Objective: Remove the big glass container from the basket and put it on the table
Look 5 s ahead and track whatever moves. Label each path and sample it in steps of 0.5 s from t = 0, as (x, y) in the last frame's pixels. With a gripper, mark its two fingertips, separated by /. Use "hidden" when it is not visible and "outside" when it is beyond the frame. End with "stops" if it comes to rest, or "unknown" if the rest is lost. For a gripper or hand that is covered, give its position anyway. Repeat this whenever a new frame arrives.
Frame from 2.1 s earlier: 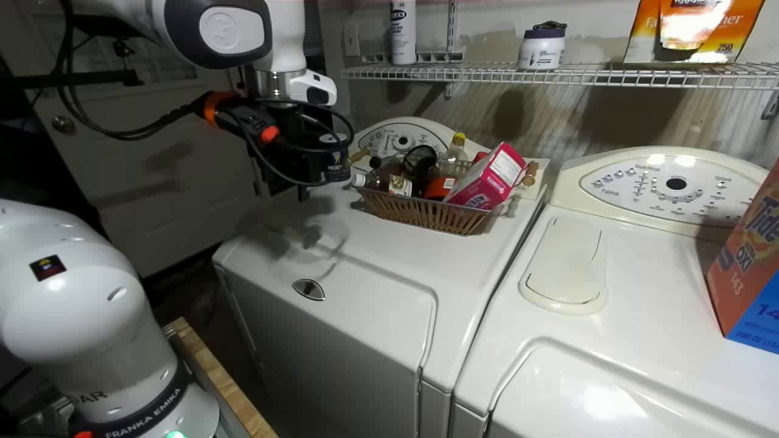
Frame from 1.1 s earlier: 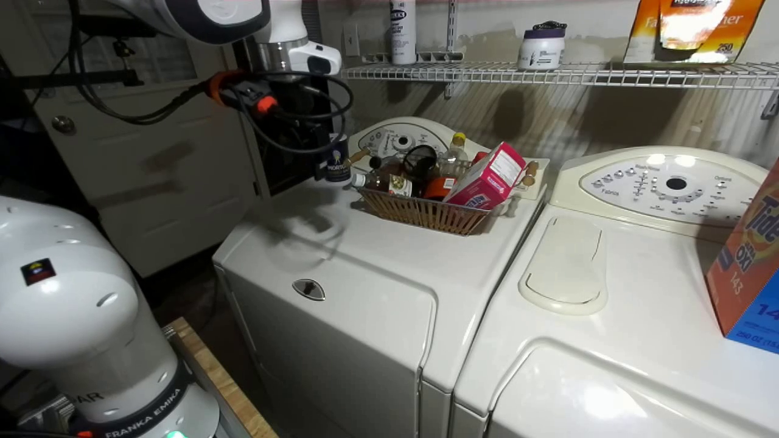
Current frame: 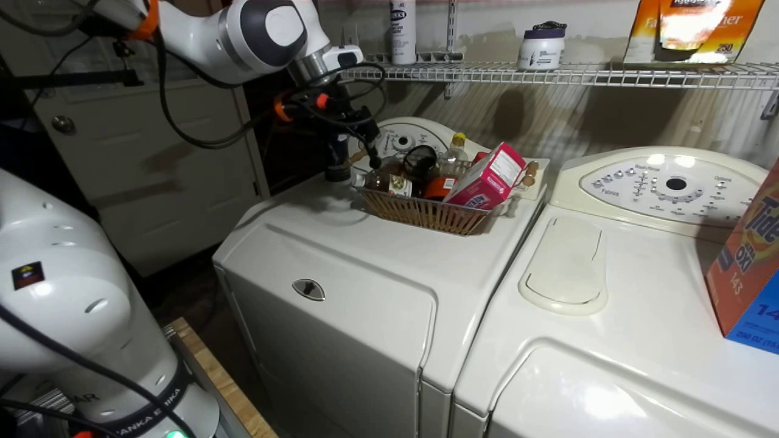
glass bottle with yellow label: (391, 187) (391, 187) (391, 187) (391, 186) (387, 173) (384, 160) (381, 148) (380, 139) (378, 131) (369, 125) (351, 121)
black cup: (420, 165) (420, 165) (420, 165) (421, 165) (418, 166) (417, 167) (417, 168) (416, 176) (415, 185) stops
gripper: (374, 156)/(345, 156) (384, 156)/(354, 156) (386, 164)/(366, 163) (387, 163)/(376, 162) (380, 155)/(369, 154) (374, 131)/(363, 131) (376, 118)/(366, 119) (381, 108)/(370, 109) (378, 96)/(367, 98) (373, 82)/(362, 85) (354, 80)/(343, 83)

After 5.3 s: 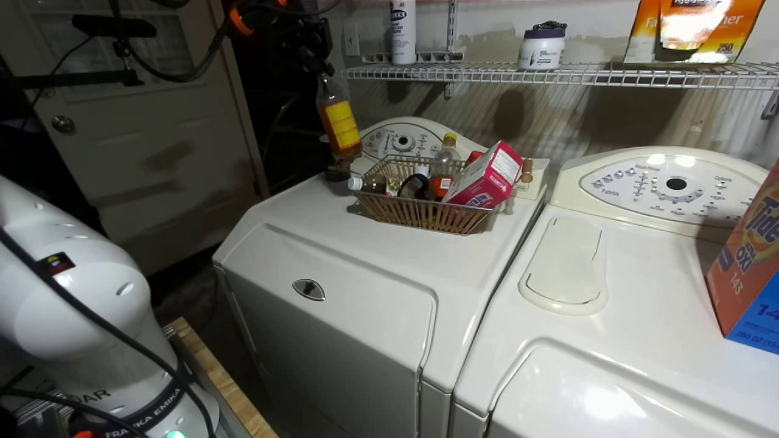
glass bottle with yellow label: (338, 118) (300, 120) (292, 125) (291, 127) (290, 136) (296, 144) (304, 151) (306, 160) (307, 168) stops
gripper: (333, 73)/(321, 77) (294, 77)/(281, 80) (287, 83)/(273, 86) (288, 86)/(273, 89) (287, 97)/(273, 99) (293, 107)/(280, 110) (298, 116)/(286, 120) (298, 130)/(287, 134) (303, 136)/(293, 140) (308, 131)/(294, 137) (304, 111)/(275, 118)

